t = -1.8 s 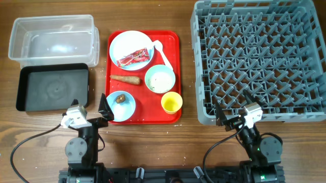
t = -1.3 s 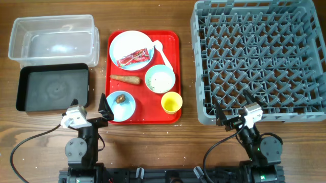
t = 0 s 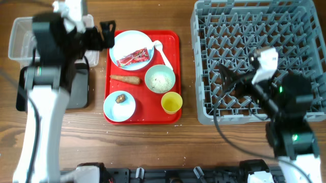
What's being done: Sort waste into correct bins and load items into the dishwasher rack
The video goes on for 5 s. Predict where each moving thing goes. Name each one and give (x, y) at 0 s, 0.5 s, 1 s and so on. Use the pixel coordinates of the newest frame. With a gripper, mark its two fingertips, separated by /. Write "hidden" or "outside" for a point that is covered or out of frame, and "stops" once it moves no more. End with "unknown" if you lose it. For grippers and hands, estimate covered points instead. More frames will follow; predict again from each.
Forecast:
red candy wrapper: (133, 57) (133, 57) (134, 57) (134, 56) (104, 31) (79, 41) (87, 44) stops
white crumpled napkin: (128, 47) (128, 47) (130, 45) (133, 42) (96, 22) (59, 38) (61, 47) stops
light blue bowl: (120, 106) (120, 106) (120, 106) (120, 106) (120, 106) (120, 106) (120, 106) (120, 105) (121, 104) (108, 94) (87, 77)
brown food scrap: (120, 99) (120, 99) (120, 99) (120, 99) (120, 99) (120, 99) (120, 99) hidden hidden hidden (85, 77)
robot's left gripper: (87, 23)/(115, 24) (114, 42)/(135, 40) (125, 49)/(146, 53) (134, 54)/(134, 55) (84, 16)/(84, 16) (57, 41)/(80, 32) (85, 48)/(110, 38) (125, 89)/(150, 84) (135, 104)/(141, 103) (135, 101)/(135, 101) (97, 67)/(97, 67)
robot's right gripper: (220, 64)/(248, 55) (212, 65)/(236, 61) stops

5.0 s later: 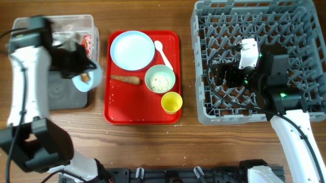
light blue bowl: (87, 77) (60, 72) (58, 64) (111, 68) (121, 89) (127, 102) stops
brown food scrap: (85, 77) hidden (65, 95) (71, 95) (71, 95) (71, 95) (71, 95) (71, 95) (71, 95) hidden hidden
yellow cup: (172, 103) (172, 103) (172, 103) (172, 103) (172, 103) (172, 103) (172, 103) (172, 103) (173, 102) (171, 76) (167, 54)
robot's left gripper: (97, 67)/(97, 67) (51, 64)/(51, 64) (45, 57)/(45, 57) (114, 64)/(114, 64) (133, 96)/(133, 96) (130, 82)/(148, 79) (150, 88)/(162, 88) (161, 97)/(169, 97) (165, 100)/(166, 100) (165, 85)/(165, 85) (160, 61)/(160, 61)
robot's right gripper: (211, 66)/(236, 62) (211, 66)/(236, 62) (211, 66)/(236, 62) (211, 66)/(236, 62) (211, 66)/(236, 62) (211, 66)/(236, 62) (211, 68)/(236, 64) (211, 68)/(236, 64) (211, 69)/(236, 65) (206, 60)/(228, 54) (182, 59)/(191, 47)

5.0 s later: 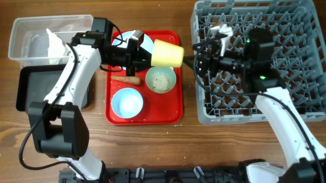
yellow cup: (167, 54) (164, 52) (161, 51) (162, 51) (167, 53) (170, 56) (170, 53) (169, 50) (169, 49) (172, 48) (191, 50)
robot's left gripper: (160, 61)/(160, 61) (160, 59)/(160, 59) (153, 56)/(153, 56) (157, 58)/(157, 58) (164, 62)/(164, 62) (164, 61)/(164, 60) (164, 60)/(164, 60) (164, 56)/(164, 56) (164, 56)/(164, 56) (164, 60)/(164, 52) (163, 61)/(165, 53)
robot's right gripper: (182, 59)/(191, 47) (179, 63)/(183, 49) (179, 67)/(183, 49) (171, 68)/(176, 48) (169, 65)/(173, 49) (169, 62)/(173, 49) (169, 63)/(174, 49) (169, 64)/(173, 50) (171, 61)/(175, 47) (172, 61)/(175, 47) (197, 53)/(202, 46)

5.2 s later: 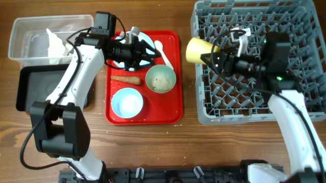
yellow cup: (202, 51) (235, 72) (234, 87) (232, 90) stops
green bowl: (161, 79) (161, 79) (161, 79) (161, 79) (161, 79) (161, 79) (161, 79) (158, 77) (142, 68) (95, 71) (59, 85)
white rice: (160, 81) (160, 81) (160, 81) (160, 81) (160, 81) (160, 81) (160, 81) (157, 80) (142, 71) (94, 73) (56, 88)
robot's left gripper: (155, 62)/(160, 55) (131, 63)/(139, 58) (125, 63)/(134, 58) (124, 63)/(133, 59) (126, 67)/(141, 62) (160, 75)/(178, 84) (169, 87)/(175, 91) (172, 87)/(172, 87) (164, 71)/(164, 71) (98, 57)/(98, 57) (61, 73)/(61, 73)
robot's right gripper: (203, 56)/(211, 53) (238, 77)/(255, 79) (229, 84)/(246, 86) (223, 87)/(244, 88) (222, 53)/(250, 54) (219, 52)/(246, 52) stops

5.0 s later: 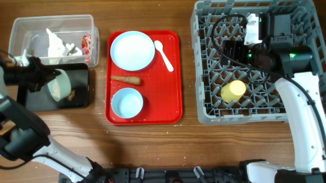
green bowl: (59, 85) (49, 72) (45, 59) (46, 66) (45, 70) (57, 70) (103, 67) (158, 76) (158, 80) stops
robot's left gripper: (61, 73)/(61, 73) (40, 62)/(40, 62) (31, 52)/(31, 52) (35, 59)/(35, 59) (32, 60)/(32, 60) (32, 62)/(32, 62) (117, 46)/(117, 46) (175, 77)/(175, 77) (168, 80)/(169, 80) (134, 68)/(159, 66) (115, 86)/(130, 72)

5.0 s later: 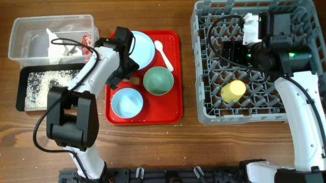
brown food scrap: hidden hidden hidden (71, 95) (74, 93) (78, 90) (81, 87) stops
carrot: (126, 79) (126, 82) (98, 82) (70, 83) (64, 87) (64, 92) (63, 97) stops
robot's left gripper: (115, 86)/(130, 72) (121, 88)/(129, 79) (122, 87)/(124, 84) (69, 81)/(71, 76) (58, 89)/(61, 78) (46, 70)/(63, 49) stops
robot's right gripper: (218, 51)/(245, 49) (218, 52)/(245, 50) (218, 52)/(245, 50) (218, 51)/(245, 49) (218, 51)/(245, 49) (188, 48)/(209, 44) (167, 76)/(184, 72) (169, 73)/(183, 70) (173, 77)/(179, 75) (178, 77)/(178, 77) (229, 7)/(229, 7)

